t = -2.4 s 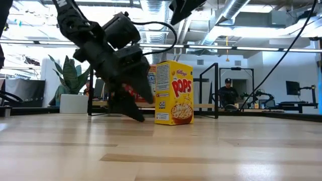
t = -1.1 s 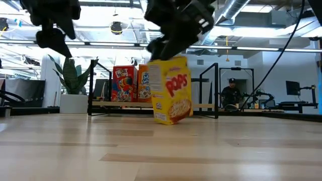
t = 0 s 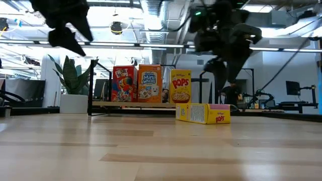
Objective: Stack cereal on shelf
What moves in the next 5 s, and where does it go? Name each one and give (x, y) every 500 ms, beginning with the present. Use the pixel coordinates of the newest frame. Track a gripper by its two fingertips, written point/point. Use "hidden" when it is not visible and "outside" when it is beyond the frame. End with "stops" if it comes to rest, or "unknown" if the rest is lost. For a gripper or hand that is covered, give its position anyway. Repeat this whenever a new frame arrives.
yellow Corn Pops cereal box: (203, 114) (203, 114) (208, 115) (206, 115) (206, 115) (206, 115) (201, 114) (175, 112) (164, 112) stops
robot's left gripper: (88, 56)/(96, 40) (121, 62)/(130, 47) (148, 77)/(159, 61) (173, 93)/(185, 80) (170, 103)/(179, 97) (175, 96)/(181, 93) (182, 104)/(182, 103) (166, 119)/(166, 119) (163, 116)/(163, 116) (140, 86)/(140, 86) (131, 89)/(131, 89)
robot's right gripper: (231, 81)/(219, 90) (219, 97)/(217, 99) (228, 105)/(226, 106) (243, 91)/(240, 93) (254, 91)/(249, 94) (256, 94)/(252, 96) (257, 94)/(253, 97) (265, 95)/(260, 97) (239, 86)/(236, 89) (185, 78)/(185, 79) (172, 95)/(172, 95)

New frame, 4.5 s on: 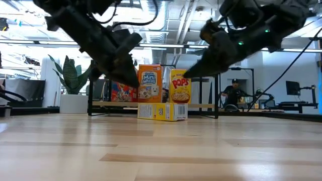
yellow Corn Pops cereal box: (163, 112) (163, 112) (163, 110) (165, 94) (142, 90) stops
robot's left gripper: (140, 86)/(140, 86) (131, 89)/(131, 89) (128, 91)/(128, 91) (122, 99)/(122, 99) (127, 96)/(127, 96) (126, 99)/(128, 98) (117, 108)/(123, 104) (115, 109)/(121, 105) stops
robot's right gripper: (185, 78)/(185, 79) (172, 95)/(172, 95) (179, 107)/(179, 108) (192, 122)/(192, 122) (191, 108)/(191, 108) (185, 42)/(182, 47) (156, 34)/(145, 45) (153, 43)/(141, 52) (150, 60)/(140, 67) (152, 63)/(143, 69) (154, 65)/(145, 71)

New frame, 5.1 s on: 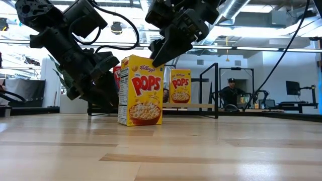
yellow Corn Pops cereal box: (141, 90) (161, 70) (175, 62) (177, 71) (180, 78) (181, 81) (183, 83) stops
robot's left gripper: (114, 109)/(120, 106) (114, 110)/(120, 106) (119, 104)/(125, 99) (120, 103)/(126, 98) (121, 101)/(127, 97) (120, 101)/(127, 97) (120, 101)/(127, 97) (120, 101)/(127, 97) (121, 101)/(127, 97) (125, 90)/(132, 82) (87, 4)/outside
robot's right gripper: (154, 65)/(146, 71) (158, 58)/(151, 63) (186, 41)/(184, 46) (185, 68)/(186, 70) (183, 66)/(184, 69) (185, 67)/(186, 70) (188, 71)/(188, 74) (188, 71)/(188, 74) (188, 72)/(189, 75) (200, 58)/(199, 61) (230, 13)/(230, 17)

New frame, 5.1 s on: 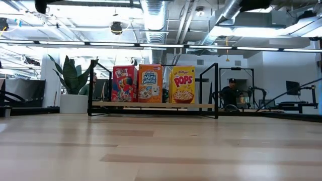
robot's left gripper: outside (76, 30)/(77, 21) (84, 52)/(85, 43) (86, 57)/(86, 47) stops
robot's right gripper: (236, 8)/(237, 13) (242, 17)/(241, 27) (252, 32)/(249, 44) (247, 47)/(244, 59) stops

